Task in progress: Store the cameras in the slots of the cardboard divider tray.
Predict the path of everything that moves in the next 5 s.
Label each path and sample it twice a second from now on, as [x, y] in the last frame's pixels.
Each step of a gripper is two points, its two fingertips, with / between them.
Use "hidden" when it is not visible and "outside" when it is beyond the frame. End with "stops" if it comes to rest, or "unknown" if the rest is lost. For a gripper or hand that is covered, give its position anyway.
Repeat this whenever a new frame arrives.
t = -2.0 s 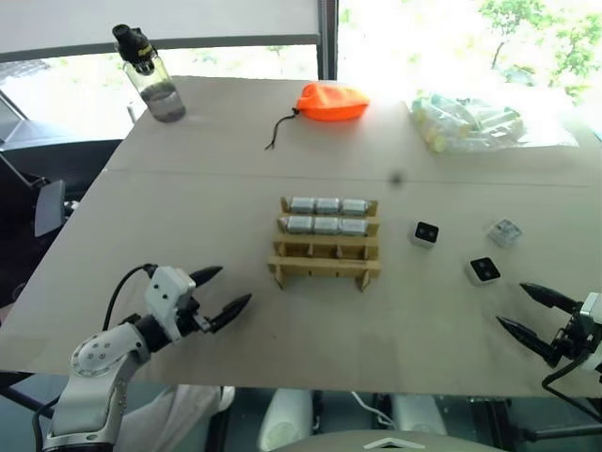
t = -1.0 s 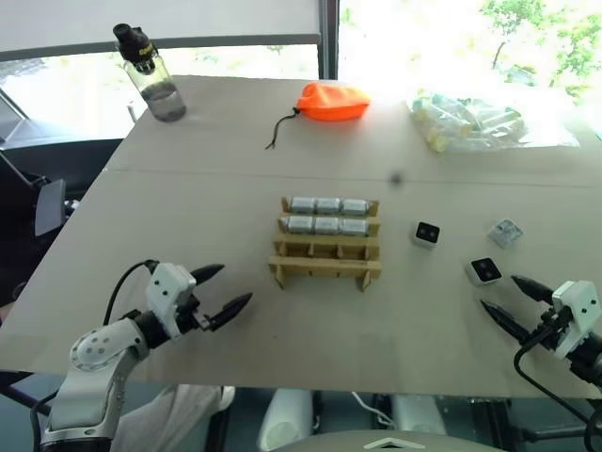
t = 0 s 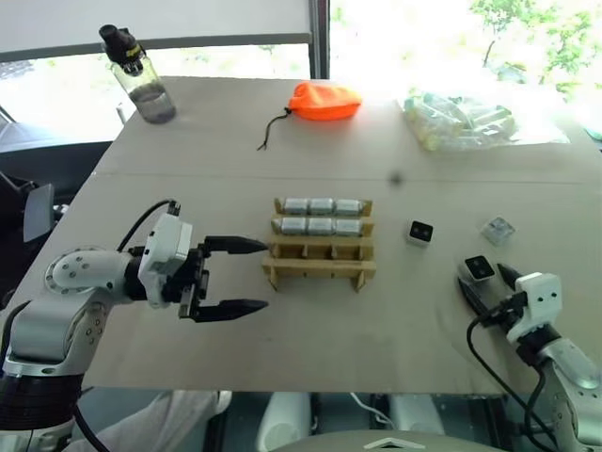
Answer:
small silver cube camera with black face: [482, 271] [476, 268] [403, 230] [337, 223] [318, 233] [313, 235] [312, 234] [309, 232] [293, 232] [289, 244] [293, 245]
left gripper: [269, 248]/[269, 303] [264, 226]/[278, 272] [285, 206]/[300, 247] [310, 205]/[318, 245] [315, 211]/[322, 250] [320, 226]/[325, 244] [316, 223]/[323, 241] [311, 218]/[321, 237] [294, 219]/[302, 241] [290, 232]/[297, 252] [296, 235]/[302, 254]
right gripper: [457, 276]/[497, 263] [463, 275]/[489, 264] [402, 242]/[408, 217] [342, 232]/[335, 210] [322, 241]/[313, 223] [317, 245]/[309, 226] [327, 245]/[324, 216] [339, 245]/[341, 204] [407, 297]/[422, 258] [428, 318]/[439, 278] [430, 325]/[441, 283]

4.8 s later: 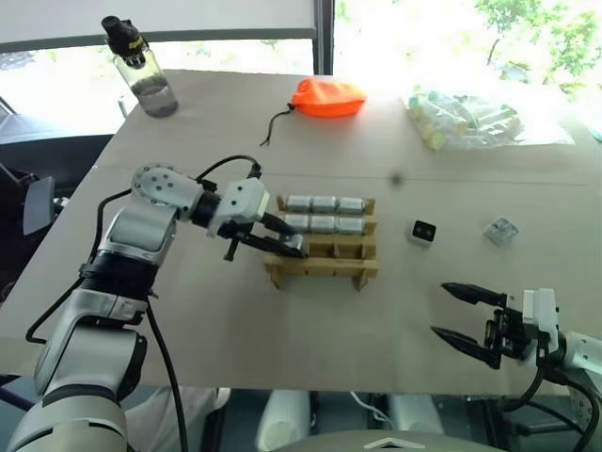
small silver cube camera with black face: [422, 234] [422, 234] [422, 234] [422, 234] [418, 229] [406, 217] [395, 204] [355, 210] [334, 213] [333, 217] [326, 222]
left gripper: [297, 234]/[303, 254] [294, 236]/[301, 254] [312, 207]/[305, 253] [288, 217]/[286, 264] [279, 216]/[280, 264] [286, 209]/[287, 257] [293, 202]/[293, 250] [320, 196]/[322, 236] [336, 198]/[341, 228] [335, 204]/[344, 224] [326, 209]/[335, 230]
right gripper: [431, 327]/[441, 284] [430, 323]/[440, 281] [425, 266]/[450, 239] [402, 241]/[426, 228] [393, 229]/[414, 218] [390, 223]/[408, 203] [387, 218]/[402, 189] [354, 221]/[353, 195] [335, 224]/[328, 196] [343, 240]/[338, 199] [390, 280]/[389, 235]

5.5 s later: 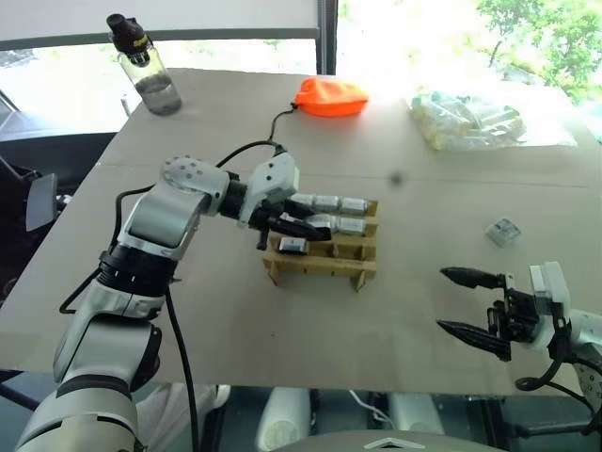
small silver cube camera with black face: [318, 228] [320, 236] [321, 242] [318, 248] stops
small silver cube camera: [501, 232] [501, 232] [501, 232] [501, 232] [501, 232] [501, 232] [503, 221] [499, 220] [427, 223] [373, 232] [351, 238]
left gripper: [318, 215]/[327, 236] [322, 222]/[331, 244] [324, 229]/[333, 250] [323, 236]/[330, 256] [341, 220]/[332, 268] [328, 208]/[331, 258] [312, 208]/[320, 256] [312, 208]/[321, 256] [316, 208]/[324, 255] [298, 215]/[304, 264] [284, 217]/[290, 266]
right gripper: [436, 321]/[440, 270] [441, 321]/[443, 270] [440, 316]/[445, 266] [437, 309]/[445, 261] [453, 256]/[479, 226] [491, 241]/[521, 219] [493, 234]/[510, 226] [490, 234]/[508, 225] [423, 240]/[434, 225] [375, 249]/[381, 231] [356, 253]/[361, 235]

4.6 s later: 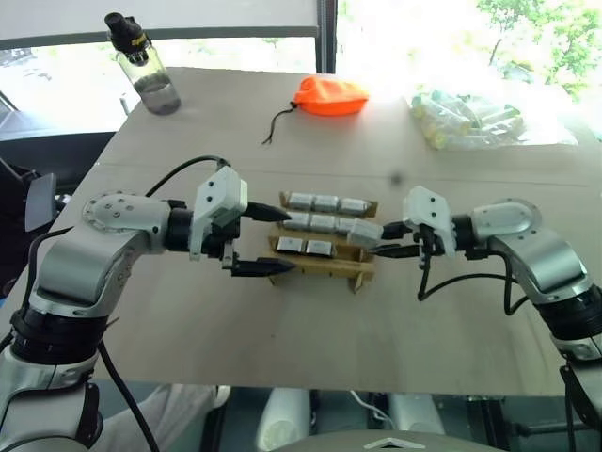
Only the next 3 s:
small silver cube camera: [365, 234] [348, 239] [351, 245] [348, 245] [350, 246] stops
right gripper: [368, 250]/[373, 233] [354, 254]/[358, 235] [355, 260]/[360, 240] [354, 260]/[358, 240] [358, 267]/[360, 237] [362, 273]/[361, 233] [382, 274]/[381, 230]

